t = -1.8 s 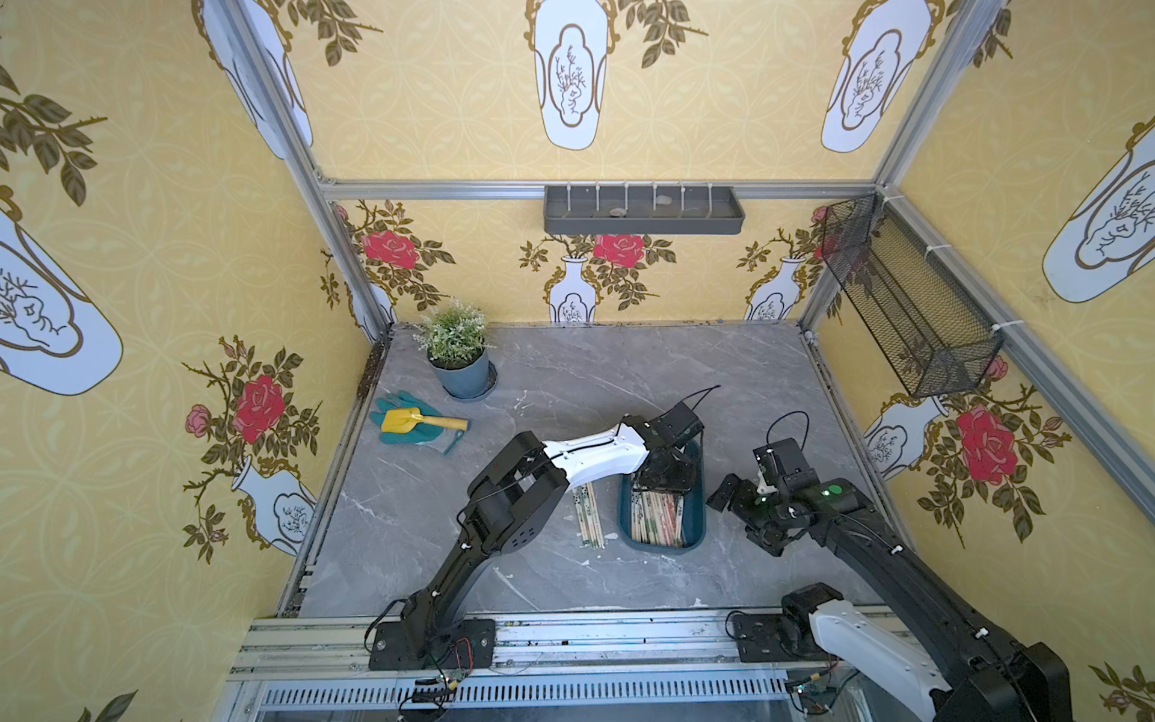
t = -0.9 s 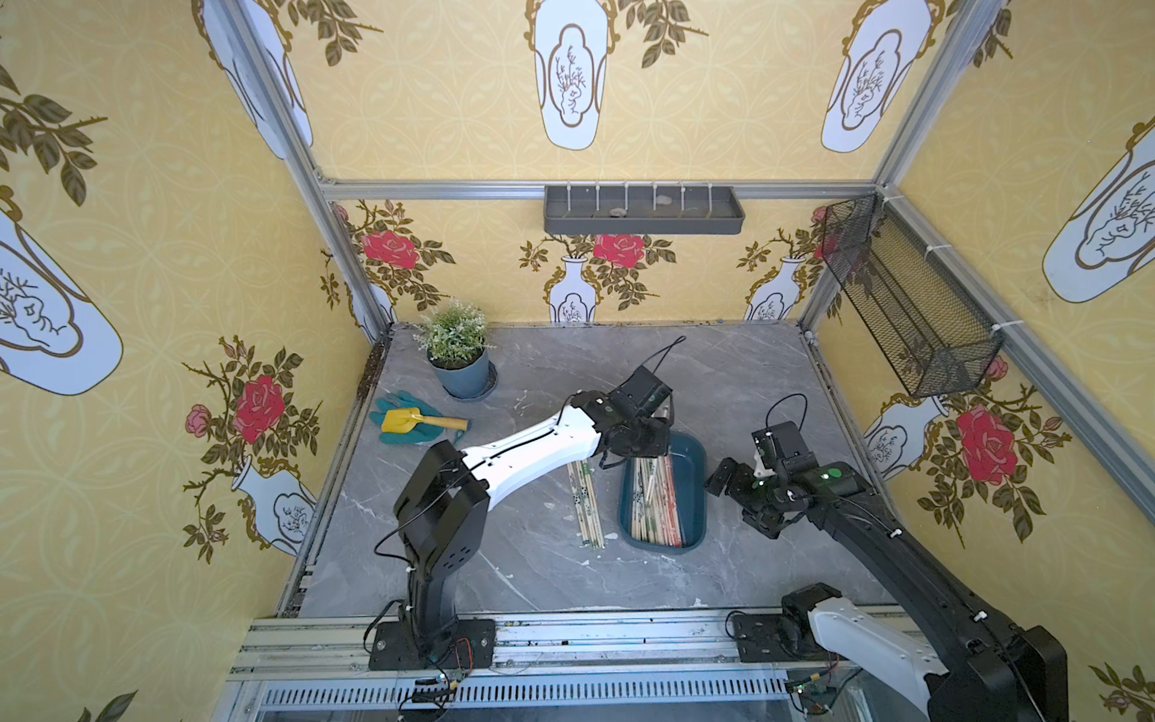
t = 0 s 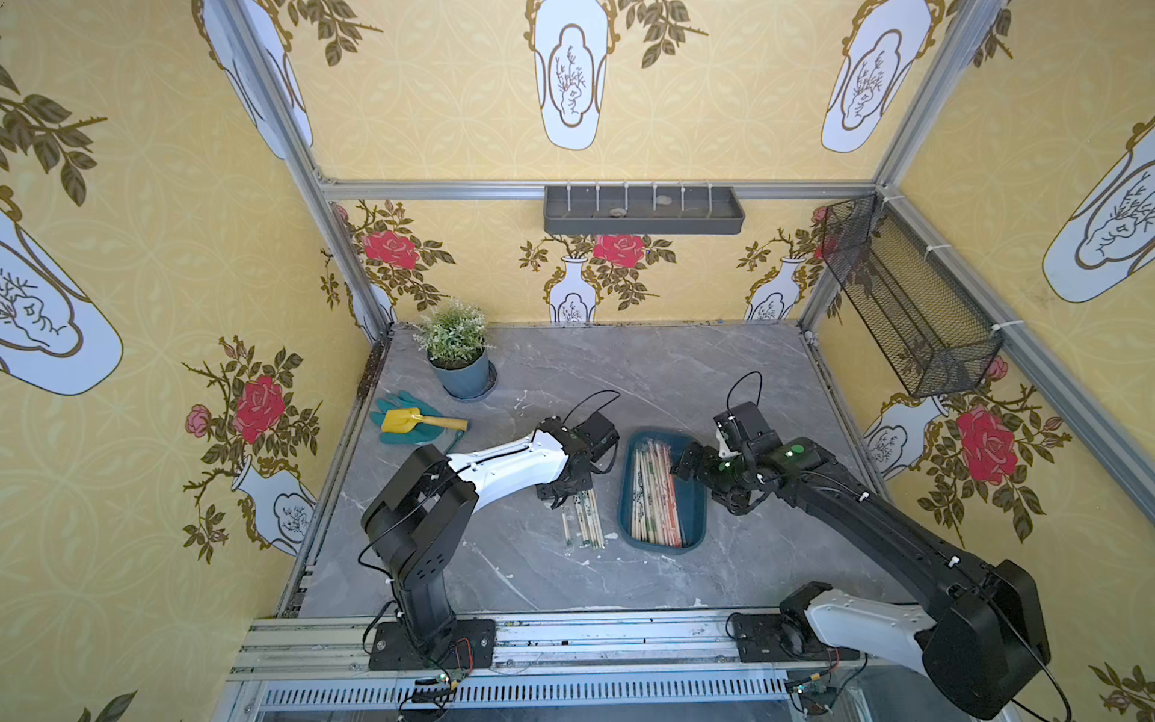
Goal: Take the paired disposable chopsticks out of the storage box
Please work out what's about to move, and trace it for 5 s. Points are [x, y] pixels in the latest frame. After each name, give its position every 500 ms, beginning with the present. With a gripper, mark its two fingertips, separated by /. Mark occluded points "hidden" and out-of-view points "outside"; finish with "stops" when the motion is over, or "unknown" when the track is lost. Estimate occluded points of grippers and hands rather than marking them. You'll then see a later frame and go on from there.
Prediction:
robot's left gripper: [559, 486]/[561, 485] [564, 484]/[567, 483] [559, 481]/[575, 478] [568, 455]/[588, 452] [633, 441]/[655, 442] [658, 449]/[672, 450] [650, 452]/[662, 453] [650, 454]/[660, 454] [653, 454]/[656, 454] [657, 440]/[660, 440] [656, 438]/[668, 439]
robot's right gripper: [672, 471]/[711, 495] [675, 471]/[714, 496] [677, 471]/[716, 496] [679, 471]/[718, 496] [701, 482]/[740, 511] [695, 482]/[732, 511] stops

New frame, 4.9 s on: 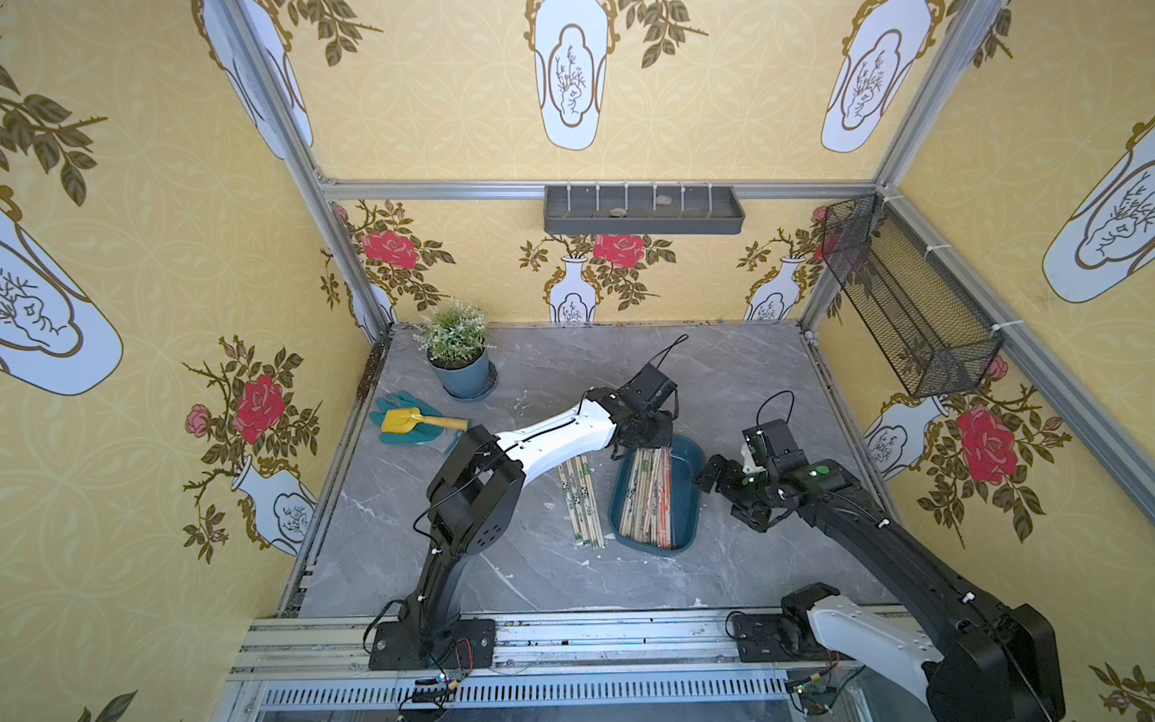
red wrapped chopstick pair: [648, 498] [648, 498] [647, 498] [647, 498] [639, 497] [603, 500] [568, 506] stops
robot's left gripper: [660, 436]/[663, 436] [648, 454]/[663, 454] [646, 466]/[659, 467] [647, 469]/[654, 469] [654, 455]/[656, 456] [625, 432]/[627, 432] [563, 465]/[565, 465] [551, 470]/[553, 470] [553, 469]/[555, 468] [548, 462]/[563, 458] [573, 443]/[592, 439]
robot's right gripper: [693, 482]/[730, 510] [693, 482]/[730, 511] [692, 483]/[729, 512] [692, 484]/[729, 512] [692, 484]/[729, 513] [691, 470]/[727, 498] [655, 474]/[695, 494] [648, 476]/[689, 496] [651, 477]/[692, 496] stops

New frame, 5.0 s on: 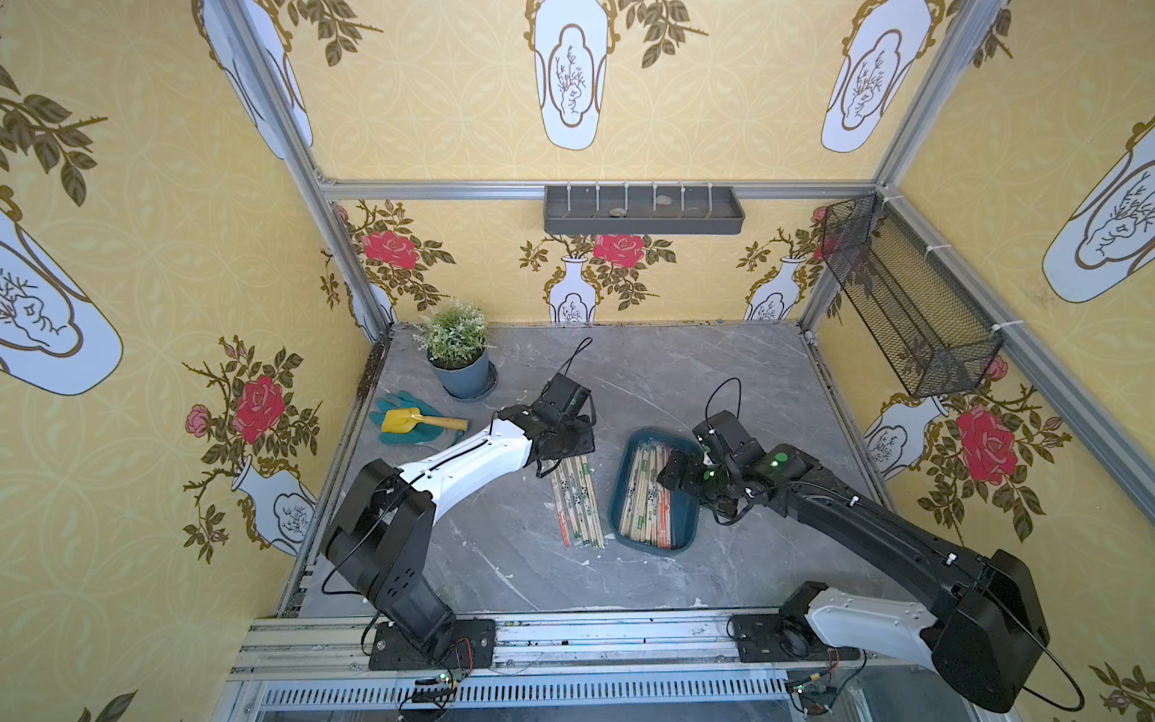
pale wrapped chopstick pair: [635, 493] [635, 493] [635, 493] [635, 493] [635, 492] [634, 487] [621, 475] [569, 480] [554, 491] stops
robot's left gripper: [573, 443]/[592, 439] [630, 454]/[650, 455] [646, 473]/[658, 475] [639, 482]/[650, 484] [639, 485]/[646, 486] [644, 475]/[649, 475] [624, 453]/[629, 453] [568, 455]/[573, 454] [541, 477]/[546, 475] [547, 482]/[551, 481] [546, 485]/[556, 481]
robot's right gripper: [659, 478]/[701, 498] [687, 482]/[727, 508] [688, 492]/[727, 518] [686, 494]/[726, 519] [686, 495]/[725, 520] [686, 494]/[725, 520] [685, 491]/[724, 516] [663, 485]/[703, 505] stops

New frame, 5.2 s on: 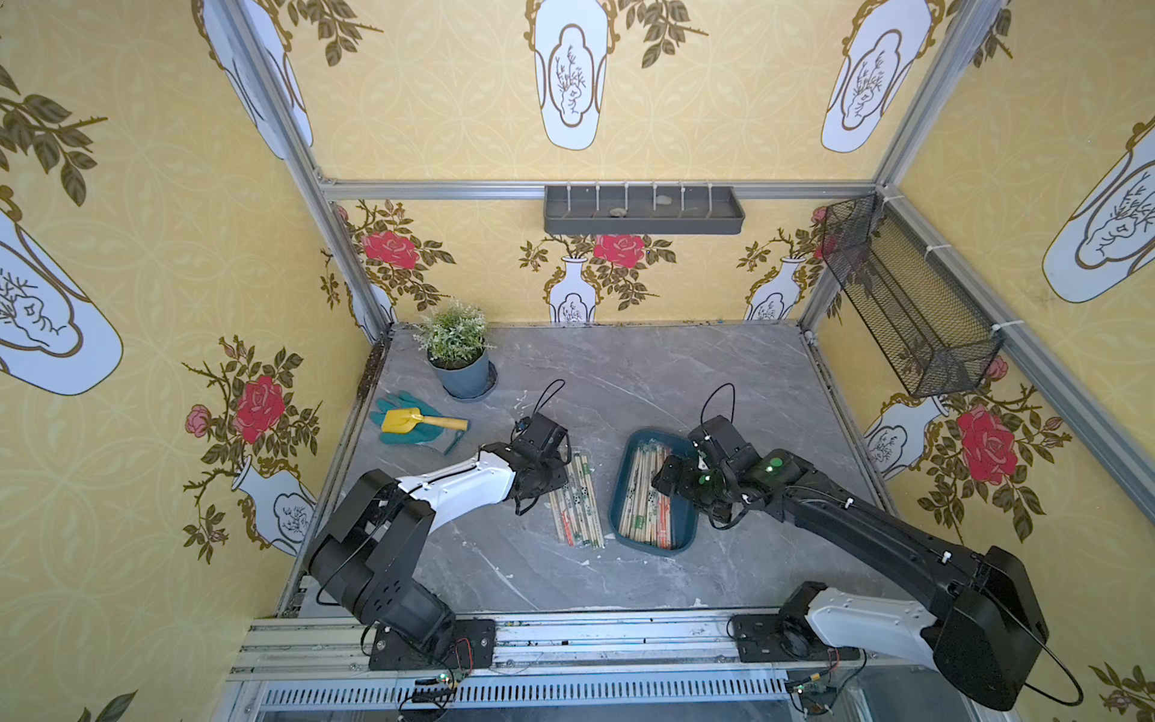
robot's left gripper: [546, 481]/[558, 476] [555, 449]/[570, 445] [607, 446]/[624, 446] [644, 464]/[659, 465] [651, 473]/[662, 474] [650, 476]/[660, 478] [651, 478]/[658, 479] [657, 470]/[658, 470] [650, 456]/[651, 456] [653, 461]/[654, 461] [648, 463]/[660, 463]
robot's right gripper: [654, 483]/[694, 503] [655, 481]/[695, 501] [665, 487]/[706, 509] [679, 495]/[718, 520] stops

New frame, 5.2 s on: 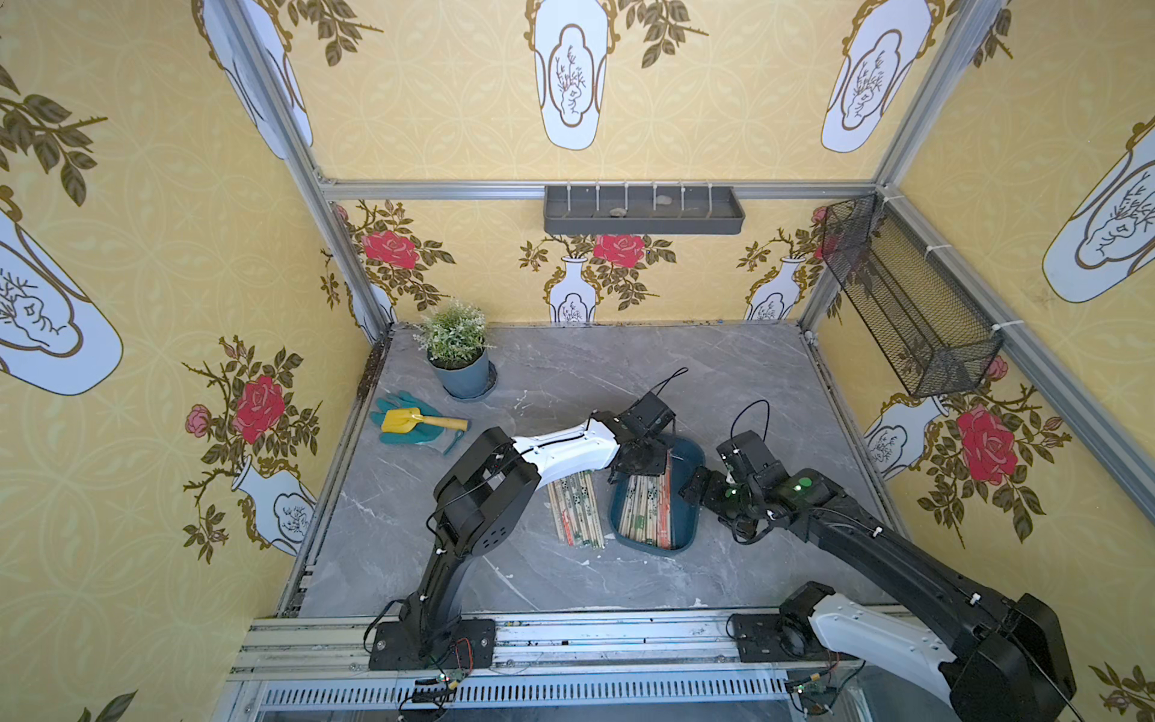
pale wrapped chopstick pair: [643, 495] [643, 495] [643, 495] [643, 495] [643, 495] [643, 495] [643, 495] [643, 490] [625, 481] [596, 471] [547, 494]
robot's left gripper: [648, 465]/[659, 466] [647, 470]/[658, 471] [652, 471]/[655, 471] [654, 455]/[658, 455] [650, 455]/[658, 455] [644, 467]/[655, 468] [644, 474]/[655, 475] [649, 475]/[655, 476] [654, 455]/[657, 455] [612, 439]/[614, 439] [538, 472]/[541, 472]
robot's right gripper: [681, 492]/[720, 517] [681, 491]/[720, 517] [681, 491]/[720, 516] [681, 490]/[720, 516] [681, 491]/[720, 517] [681, 492]/[720, 517] [682, 492]/[721, 518] [683, 492]/[722, 517] [682, 491]/[721, 516] [679, 485]/[718, 510] [652, 477]/[692, 497]

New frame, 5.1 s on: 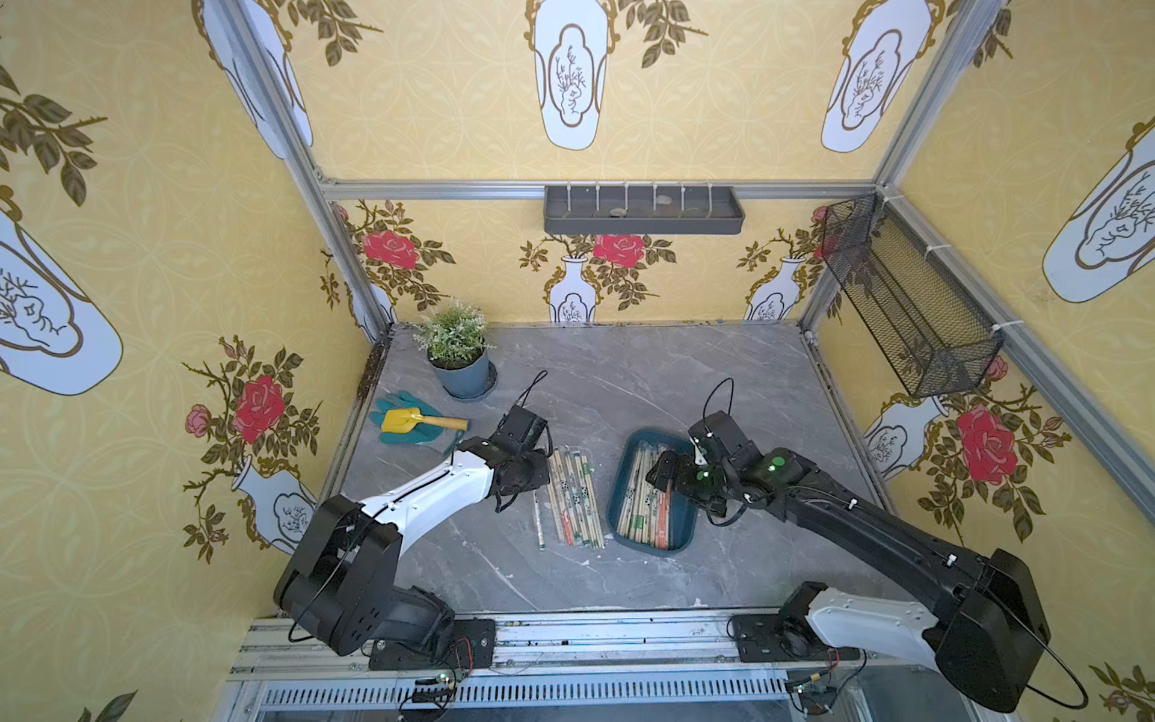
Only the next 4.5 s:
robot's left gripper: [533, 477]/[536, 476] [540, 473]/[542, 472] [534, 470]/[549, 464] [559, 445]/[578, 441] [627, 453]/[647, 455] [657, 466]/[674, 468] [661, 474]/[676, 476] [660, 477]/[673, 479] [665, 479]/[669, 480] [670, 468]/[672, 468]
robot's right gripper: [648, 477]/[688, 496] [649, 481]/[689, 501] [653, 481]/[693, 502] [661, 487]/[700, 511] [683, 493]/[721, 522] [698, 494]/[735, 525] stops

